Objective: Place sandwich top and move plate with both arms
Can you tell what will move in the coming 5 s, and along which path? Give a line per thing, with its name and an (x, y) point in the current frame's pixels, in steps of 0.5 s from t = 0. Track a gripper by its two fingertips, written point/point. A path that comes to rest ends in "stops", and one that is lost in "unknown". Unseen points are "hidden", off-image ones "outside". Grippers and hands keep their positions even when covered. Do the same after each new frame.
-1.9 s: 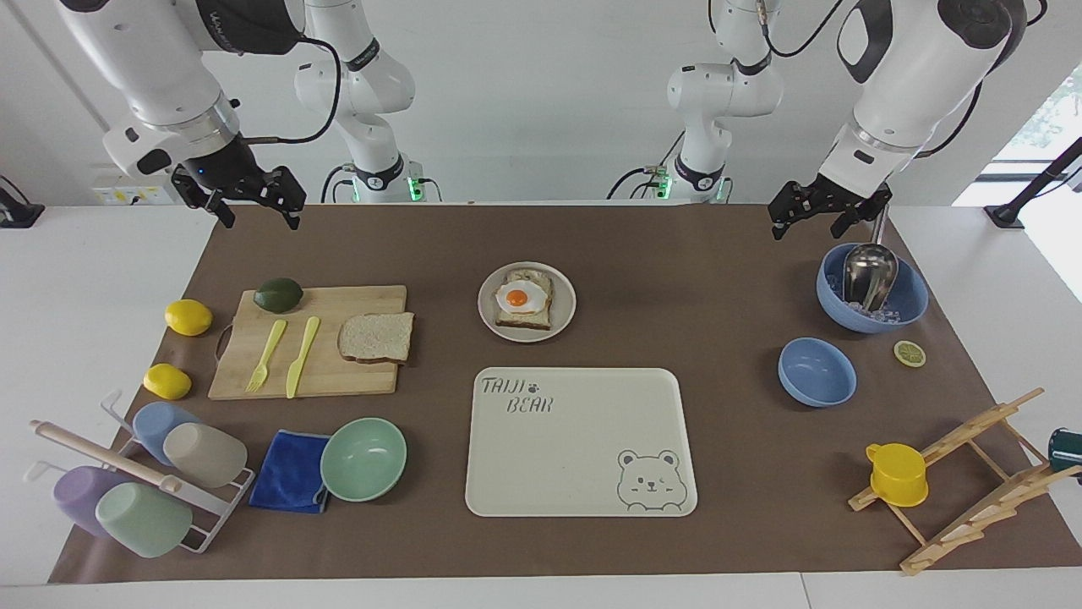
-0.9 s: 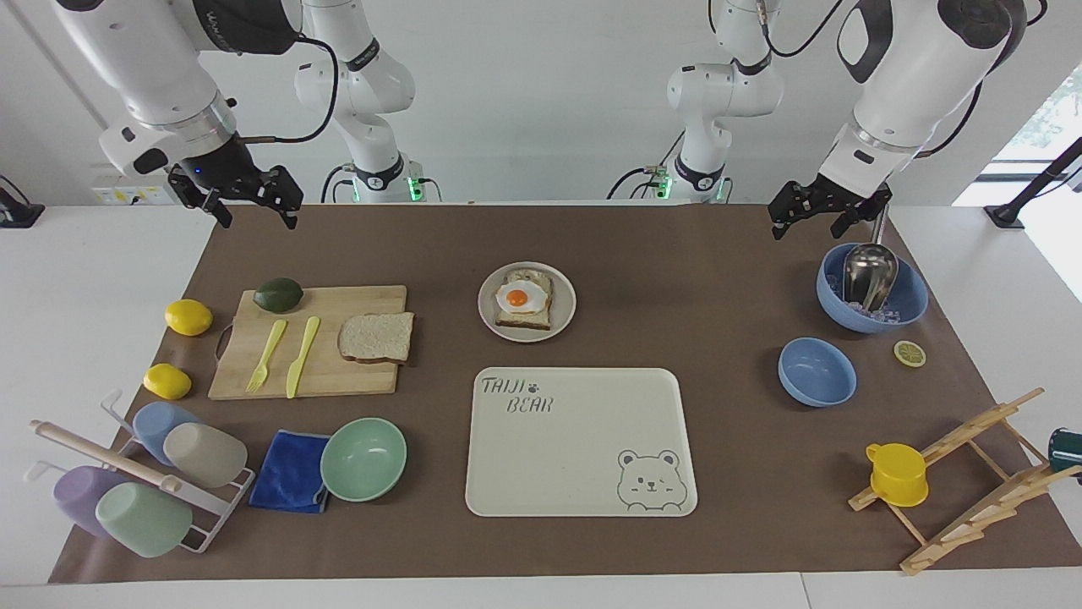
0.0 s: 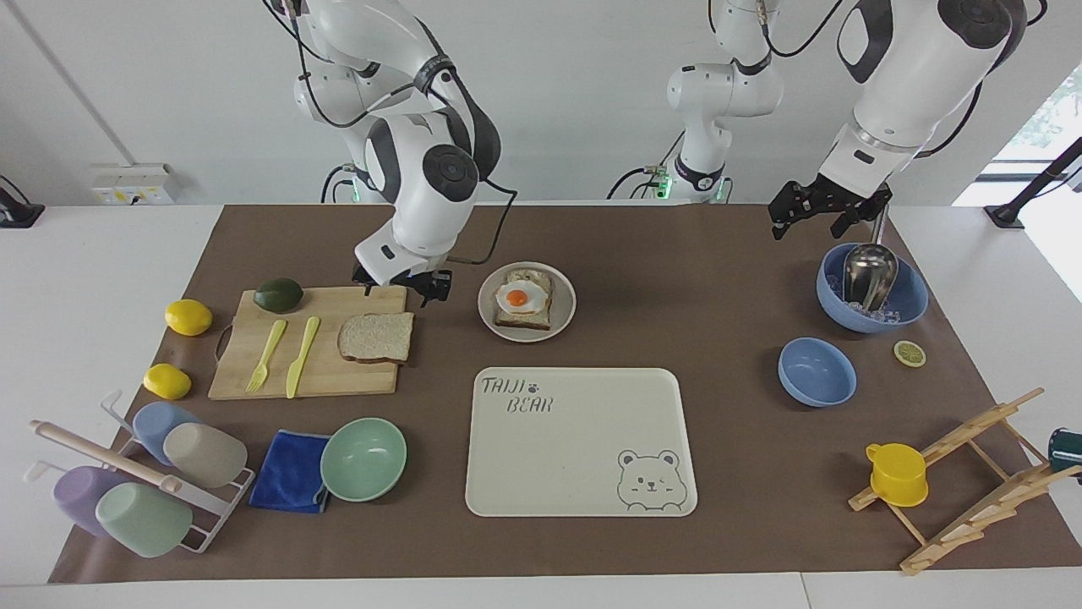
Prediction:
plain bread slice: (375, 337) (375, 337) (375, 337) (363, 338) (362, 327) (394, 273) (466, 269) (502, 284) (507, 289) (514, 286) (517, 287)
robot's right gripper: (370, 293)/(420, 304) (390, 318)/(434, 329) (376, 321)/(417, 332) (374, 326)/(401, 333) (387, 312)/(392, 314) (418, 252)/(421, 253) (484, 239)/(488, 240) (516, 264)/(520, 264) (518, 267)/(521, 267) (529, 265)/(540, 265) (517, 255)/(563, 256)

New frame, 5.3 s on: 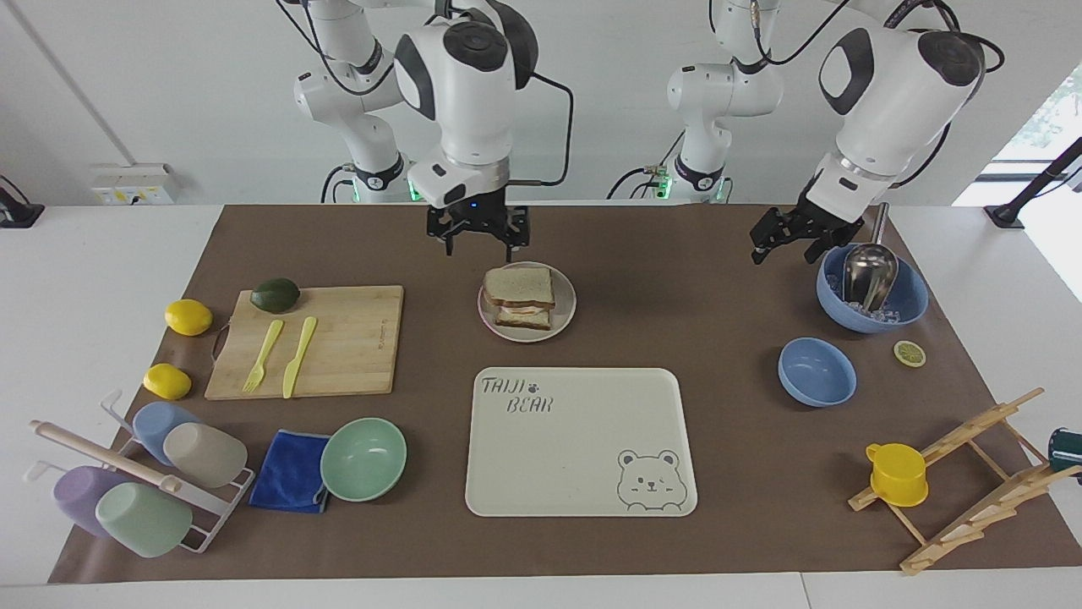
plain bread slice: (519, 288) (519, 288) (519, 288) (519, 288) (519, 288) (519, 288) (519, 288) (519, 288) (536, 298) (559, 312) (570, 363)
round white plate: (526, 301) (526, 301) (526, 301) (526, 301) (526, 301) (526, 301) (526, 301) (526, 301) (544, 312) (569, 326) (578, 378)
bread with fried egg: (524, 299) (524, 299) (524, 299) (524, 299) (524, 299) (524, 299) (524, 299) (524, 299) (543, 312) (567, 329) (577, 381)
robot's left gripper: (759, 260)/(808, 259) (643, 286)/(688, 286) (582, 296)/(625, 298) (567, 299)/(603, 300) (561, 295)/(591, 294) (565, 295)/(583, 294) (566, 294)/(575, 294) (569, 294)/(570, 294) (577, 293)/(579, 293) (617, 308)/(619, 307) (633, 354)/(634, 354)
robot's right gripper: (451, 252)/(505, 258) (302, 234)/(361, 242) (268, 231)/(326, 240) (268, 229)/(325, 237) (240, 234)/(299, 238) (250, 232)/(309, 234) (227, 230)/(287, 232) (223, 230)/(283, 232) (213, 229)/(272, 232) stops

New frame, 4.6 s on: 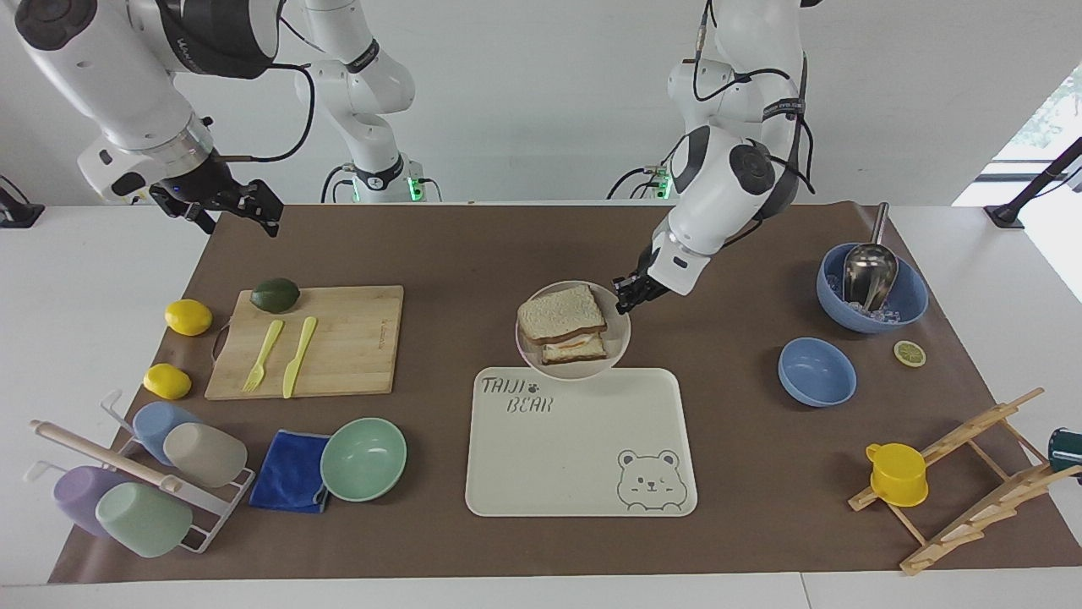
plain bread slice: (561, 315) (571, 368) (566, 411) stops
round white plate: (571, 330) (579, 384) (577, 426) stops
bread with fried egg: (570, 333) (578, 387) (575, 429) stops
robot's left gripper: (621, 312)/(623, 311) (631, 361)/(632, 360) (624, 399)/(625, 398) (624, 400)/(626, 399) (621, 405)/(642, 397) (685, 392)/(721, 375) (771, 330)/(814, 317) (811, 253)/(860, 245) (810, 222)/(862, 216) (806, 217)/(859, 210) (789, 226)/(841, 221)

